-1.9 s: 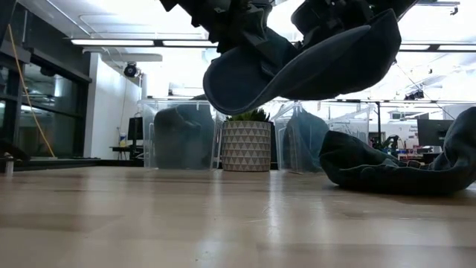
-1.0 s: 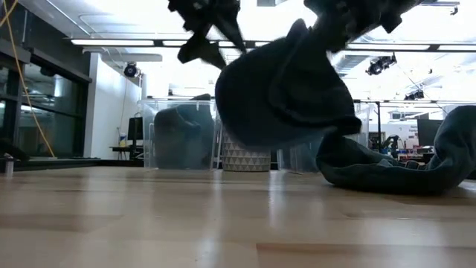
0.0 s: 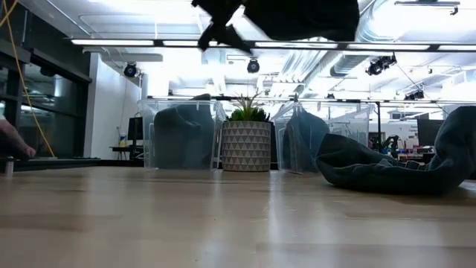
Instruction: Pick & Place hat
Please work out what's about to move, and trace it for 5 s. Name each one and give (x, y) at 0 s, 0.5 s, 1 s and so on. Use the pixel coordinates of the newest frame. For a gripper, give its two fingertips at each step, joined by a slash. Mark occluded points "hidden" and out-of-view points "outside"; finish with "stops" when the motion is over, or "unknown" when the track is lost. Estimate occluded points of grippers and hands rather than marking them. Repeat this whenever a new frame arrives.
dark baseball cap: (303, 7) hidden hidden hidden (321, 1) (320, 0) (321, 0) (322, 1) stops
robot's left gripper: (256, 49)/(270, 36) (279, 18)/(292, 1) (301, 14)/outside outside outside outside outside outside outside outside outside

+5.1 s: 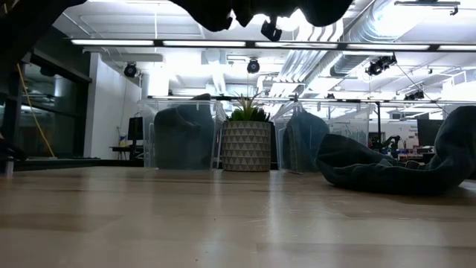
dark baseball cap: (323, 4) (324, 37) (322, 59) (321, 79) (321, 97) (322, 106) (323, 108) (323, 108) (323, 106) (322, 97) (324, 89)
robot's left gripper: outside (304, 33)/(304, 33) (302, 52)/(302, 52) (307, 79)/(307, 79) (302, 92)/(302, 92) (302, 101)/(302, 101) (302, 101)/(302, 101) (303, 101)/(303, 101) (303, 100)/(303, 100) (307, 89)/(307, 89) (310, 83)/(310, 83)
robot's right gripper: outside outside outside outside outside outside outside outside (315, 29)/(315, 35) (321, 46)/(322, 54) (324, 48)/(325, 57)

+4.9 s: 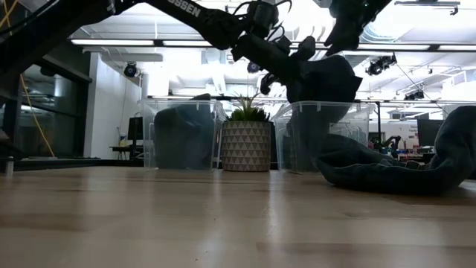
dark baseball cap: (324, 90) (325, 86) (326, 85) (328, 86) (326, 93) (321, 115) (319, 129) stops
robot's left gripper: (309, 83)/(309, 83) (311, 79)/(311, 79) (313, 76)/(313, 76) (312, 80)/(318, 75) (282, 66)/(292, 59) (253, 14)/(259, 9) (223, 6)/(228, 3) (220, 6)/(224, 1) (237, 22)/(240, 15) (278, 40)/(283, 29) (315, 109)/(325, 97)
robot's right gripper: (324, 46)/(326, 55) (321, 53)/(322, 64) (322, 63)/(322, 64) (322, 63)/(322, 63) (318, 65)/(318, 65) (311, 91)/(311, 92) (313, 110)/(313, 110) (313, 103)/(319, 107) (341, 64)/(346, 70) (380, 23)/(382, 32) (398, 2)/(396, 14)

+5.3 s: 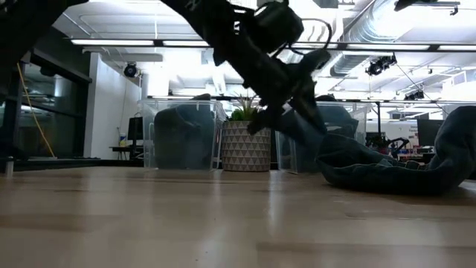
dark teal baseball cap: (402, 161) (406, 163) (415, 165) (417, 164) (416, 164) (416, 164) (416, 164) (416, 164) (419, 166) stops
robot's left gripper: (315, 138)/(326, 129) (337, 147)/(349, 134) (362, 144)/(377, 122) (362, 140)/(379, 121) (359, 145)/(376, 126) (359, 146)/(377, 125) stops
robot's right gripper: (397, 1)/(394, 13) (397, 0)/(394, 12) outside/(395, 12) outside/(395, 12) (425, 19)/(417, 41) outside/(455, 38) outside/(420, 15) outside outside/(390, 4) outside outside/(474, 125)

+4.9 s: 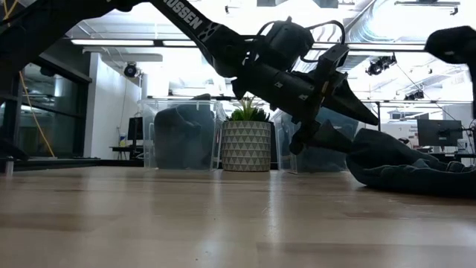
dark teal baseball cap: (421, 166) (421, 166) (423, 167) (427, 160) (418, 117) (416, 83) (394, 75) (338, 65) (331, 63) (329, 61) (326, 58)
robot's left gripper: (363, 146)/(378, 123) (363, 146)/(378, 123) (363, 146)/(379, 122) (362, 141)/(373, 113) (353, 124)/(359, 93) (357, 63)/(357, 30) (332, 31)/(330, 2) (285, 69)/(290, 44) (293, 74)/(299, 48) (312, 73)/(318, 48) (314, 72)/(321, 50)
robot's right gripper: outside outside outside outside (457, 80)/(454, 79) (472, 57)/(468, 56) (431, 48)/(429, 47) (376, 44)/(374, 43) (363, 43)/(362, 42) (362, 42)/(361, 41) (359, 40)/(358, 39)

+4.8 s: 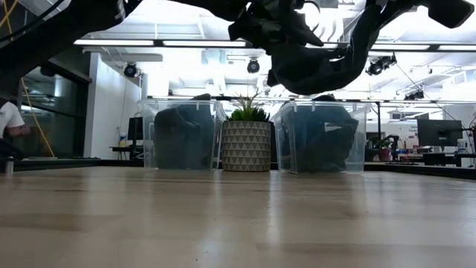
dark teal baseball cap: (327, 60) (324, 57) (322, 63) (321, 70) (323, 76) (327, 78) (332, 77) (339, 68) (342, 65) (340, 48) (335, 42)
robot's left gripper: (315, 71)/(321, 46) (317, 62)/(317, 59) (317, 63)/(317, 63) (317, 65)/(317, 65) (315, 73)/(315, 73) (319, 75)/(319, 75) (321, 73)/(321, 73) (326, 65)/(326, 65) (327, 63)/(327, 63) (325, 48)/(325, 48) (321, 37)/(321, 37)
robot's right gripper: (360, 41)/(359, 40) (360, 39)/(358, 38) (363, 41)/(356, 36) (378, 31)/(366, 21) (383, 6)/(375, 4) outside outside outside outside outside outside

